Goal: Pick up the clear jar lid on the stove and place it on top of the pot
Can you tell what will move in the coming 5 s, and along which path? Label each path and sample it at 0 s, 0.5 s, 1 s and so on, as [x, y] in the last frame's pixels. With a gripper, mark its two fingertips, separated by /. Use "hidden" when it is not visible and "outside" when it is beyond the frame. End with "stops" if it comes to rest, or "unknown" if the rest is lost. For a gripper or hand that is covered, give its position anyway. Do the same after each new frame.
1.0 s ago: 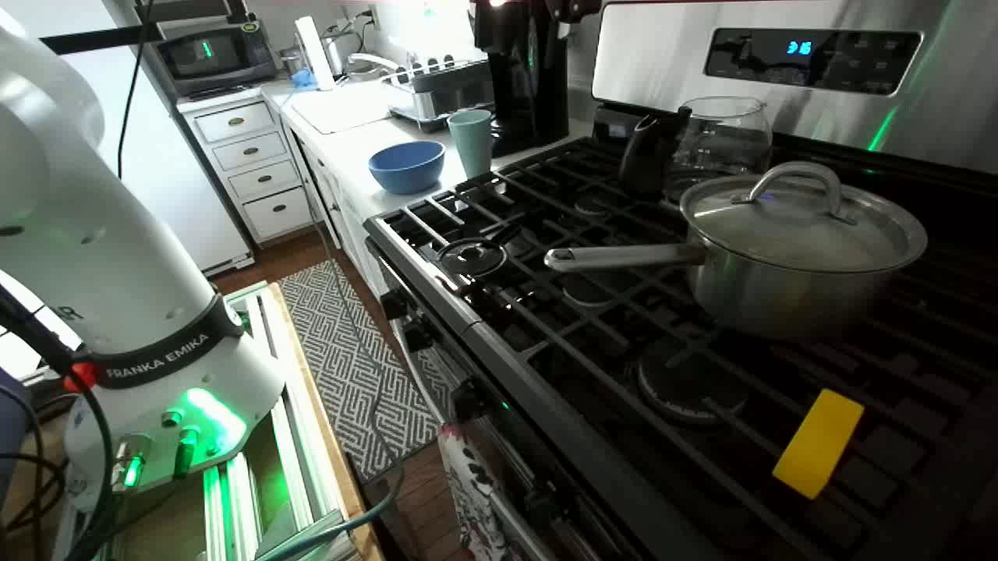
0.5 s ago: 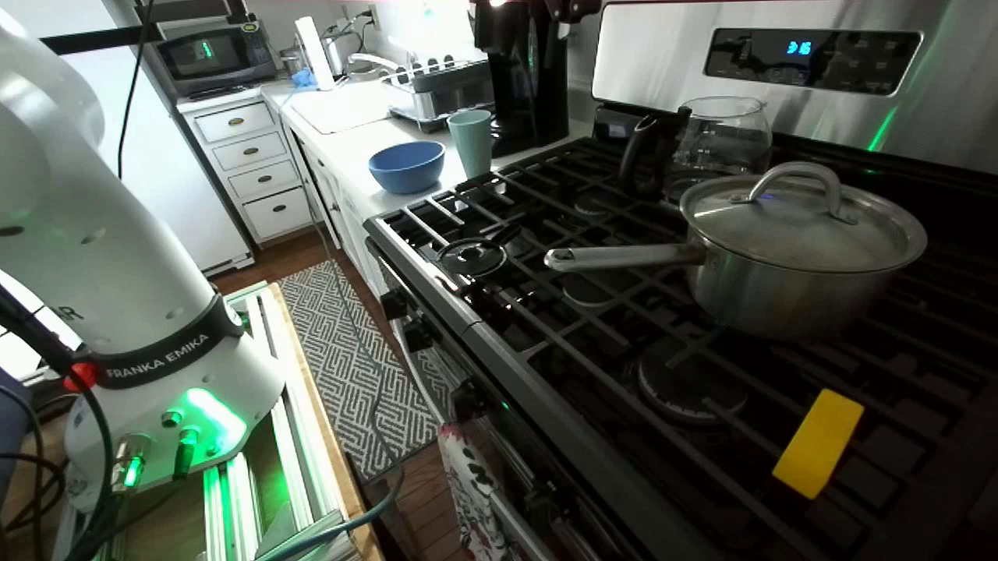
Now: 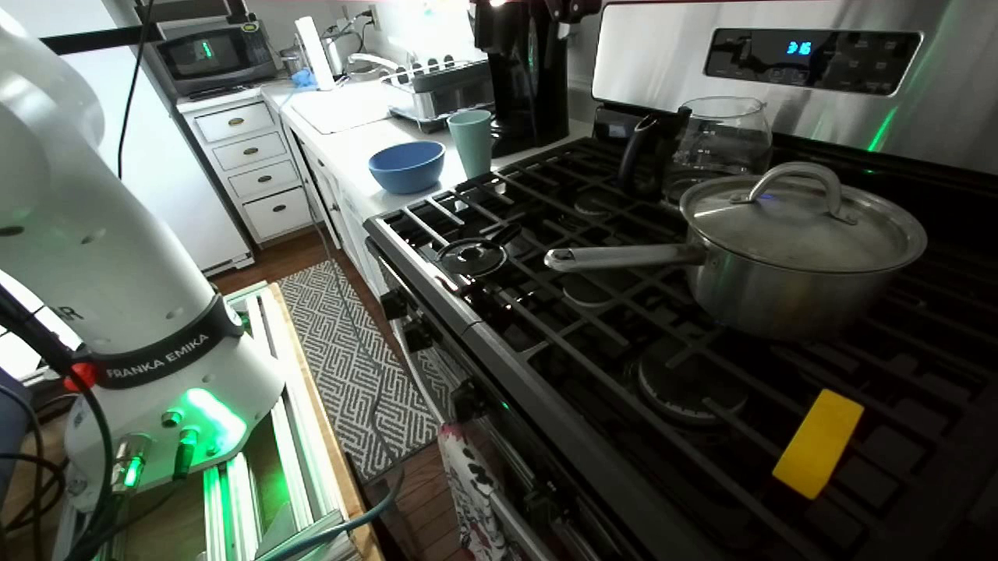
gripper: [553, 68]/[489, 50] [551, 68]/[487, 50] [522, 74]/[474, 52] [524, 72]/[485, 50] [532, 83]/[496, 63] [501, 151]/[473, 127] [494, 163]/[464, 142] [509, 211]/[462, 198] [498, 232]/[457, 212] [514, 226]/[479, 204] [533, 236]/[497, 218]

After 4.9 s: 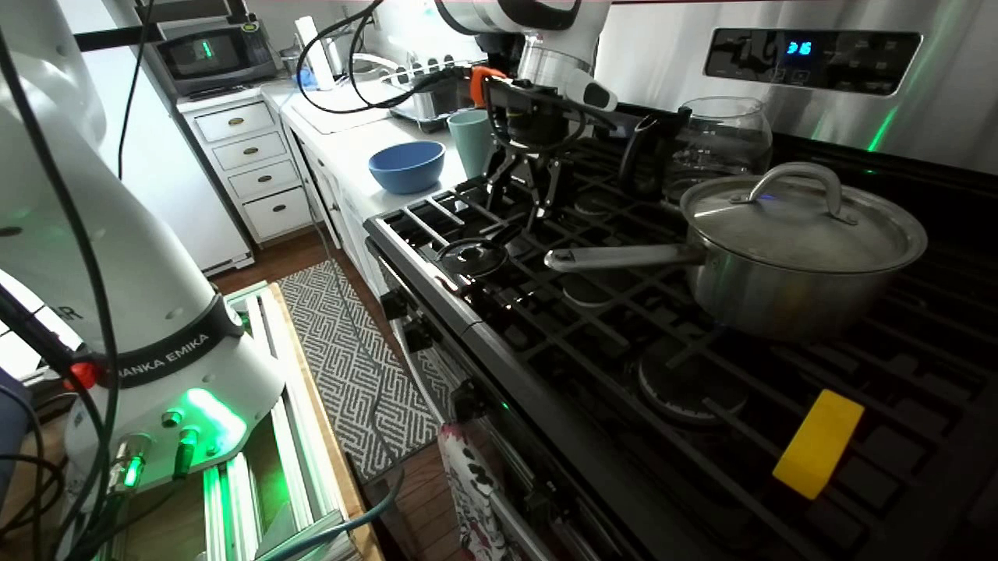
round black jar lid with tab: [476, 254] [476, 254] [476, 254] [476, 253] [476, 238] [491, 200] [508, 185] [602, 148] [705, 124] [799, 154] [812, 206]
gripper: [532, 233]/[495, 215] [532, 246]/[498, 233] [527, 245]/[491, 232] [513, 246]/[498, 241] [511, 229]/[498, 225] [527, 184]/[508, 183] [535, 167]/[514, 166] [643, 100]/[616, 104] [685, 98]/[656, 102] [764, 146]/[738, 155] [755, 175]/[737, 185]

